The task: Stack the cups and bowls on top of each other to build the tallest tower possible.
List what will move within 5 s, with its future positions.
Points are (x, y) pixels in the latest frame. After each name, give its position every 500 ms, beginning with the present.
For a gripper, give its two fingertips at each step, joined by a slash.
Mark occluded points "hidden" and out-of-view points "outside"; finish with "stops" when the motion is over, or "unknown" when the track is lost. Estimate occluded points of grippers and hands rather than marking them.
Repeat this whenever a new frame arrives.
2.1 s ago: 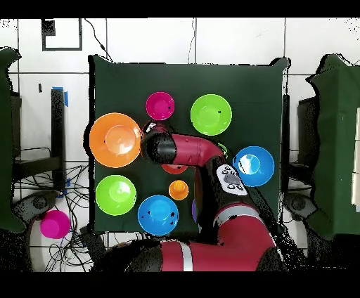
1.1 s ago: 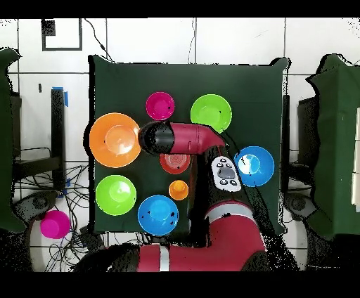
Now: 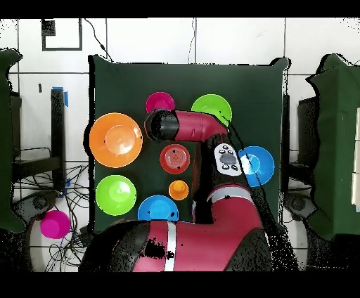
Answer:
pink cup: (160, 106) (160, 109) (161, 115) (161, 117) (160, 117) (160, 117) (160, 118) (159, 122) hidden (154, 137) (154, 137)
gripper: (162, 117)/(171, 123) (163, 122)/(172, 127) (167, 126)/(175, 131) (168, 123)/(177, 128) (165, 110)/(174, 116) (165, 102)/(175, 108) (166, 102)/(175, 108) (162, 106)/(171, 112) (151, 118)/(159, 125) (144, 132)/(151, 140) (144, 134)/(151, 142)

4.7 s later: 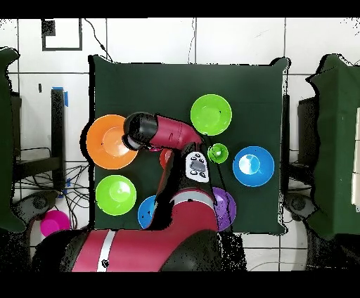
gripper: (143, 134)/(150, 142) (146, 134)/(153, 142) (150, 126)/(158, 134) (162, 110)/(171, 116) (163, 108)/(173, 111) (161, 106)/(171, 109) (154, 102)/(165, 104) (159, 107)/(171, 109) (164, 124)/(175, 125) (158, 142)/(169, 142) (150, 160)/(161, 160)

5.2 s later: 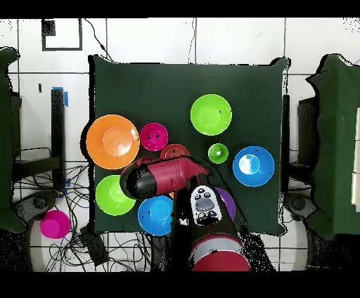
gripper: (149, 162)/(160, 161) (152, 161)/(163, 159) (161, 153)/(172, 153) (161, 154)/(172, 154) (155, 157)/(166, 156) (155, 158)/(165, 157) (161, 154)/(171, 153) (164, 150)/(174, 150) (158, 150)/(168, 149) (155, 150)/(165, 149) (160, 149)/(170, 148)

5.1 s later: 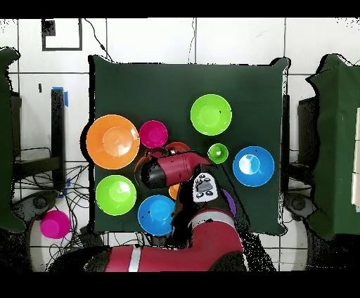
gripper: (160, 149)/(171, 148) (164, 148)/(174, 147) (165, 147)/(176, 146) (166, 145)/(176, 144) (165, 142)/(175, 142) (164, 137)/(175, 137) (164, 136)/(175, 136) (163, 136)/(174, 136) (160, 136)/(170, 135) (157, 138)/(167, 137) (156, 140)/(166, 140)

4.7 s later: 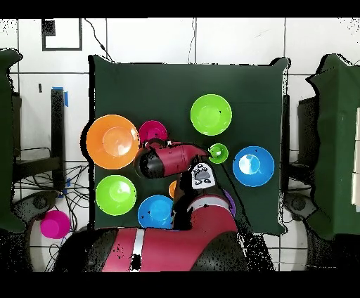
pink cup: (153, 134) (153, 134) (152, 134) (146, 136) (145, 133) (145, 130) (150, 131) (154, 138) (153, 153) (156, 167) (165, 177)
gripper: (156, 139)/(166, 139) (156, 141)/(166, 140) (154, 140)/(164, 140) (156, 134)/(159, 134) (156, 130)/(157, 130) (158, 127)/(158, 127) (165, 130)/(165, 130) (170, 141)/(170, 141) (167, 158)/(167, 158) (170, 169)/(170, 169) (180, 177)/(180, 177)

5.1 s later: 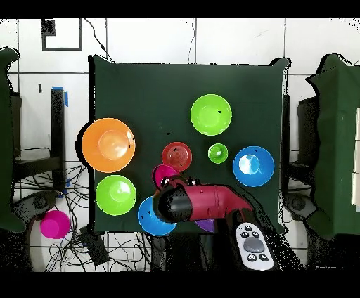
pink cup: (167, 178) (175, 183) (177, 185) (174, 190) (170, 195) (170, 195) (170, 192) (173, 185) (182, 173) (188, 166) (195, 159)
red cup: (177, 156) (177, 156) (177, 156) (177, 156) (177, 156) (177, 156) (177, 156) (177, 156) (177, 150) stops
gripper: (180, 177)/(180, 177) (189, 183)/(189, 183) (190, 185)/(190, 185) (186, 190)/(186, 190) (183, 193)/(183, 193) (183, 193)/(183, 193) (182, 191)/(182, 191) (185, 183)/(185, 183) (196, 169)/(196, 169) (202, 164)/(202, 164) (207, 161)/(207, 161)

